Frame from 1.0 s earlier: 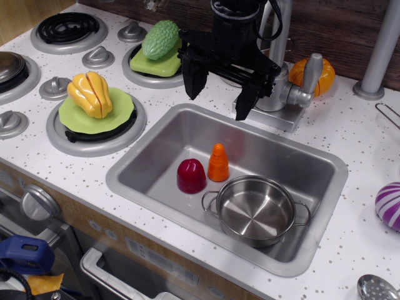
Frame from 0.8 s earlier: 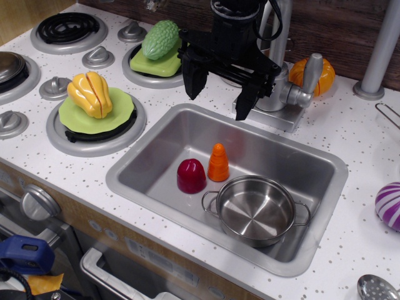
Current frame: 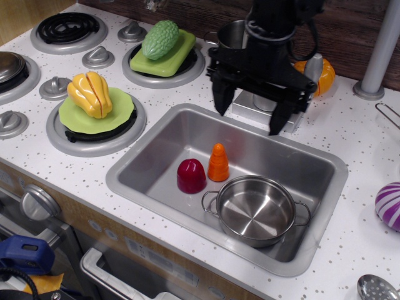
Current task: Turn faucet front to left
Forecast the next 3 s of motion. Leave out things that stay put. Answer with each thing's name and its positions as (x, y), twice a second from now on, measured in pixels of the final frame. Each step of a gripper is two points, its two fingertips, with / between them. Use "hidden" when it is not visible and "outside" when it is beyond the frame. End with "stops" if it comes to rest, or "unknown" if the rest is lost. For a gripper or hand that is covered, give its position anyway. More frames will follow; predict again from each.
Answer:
silver curved faucet spout: (266, 31) (266, 31) (266, 31) (264, 30) (254, 24) (249, 20) (248, 17)
black robot gripper: (221, 115)/(274, 135) (246, 109)/(298, 130) (264, 96)/(315, 118) (253, 84)/(299, 108) (231, 67)/(271, 91) (218, 57)/(255, 81) (212, 54)/(244, 79)

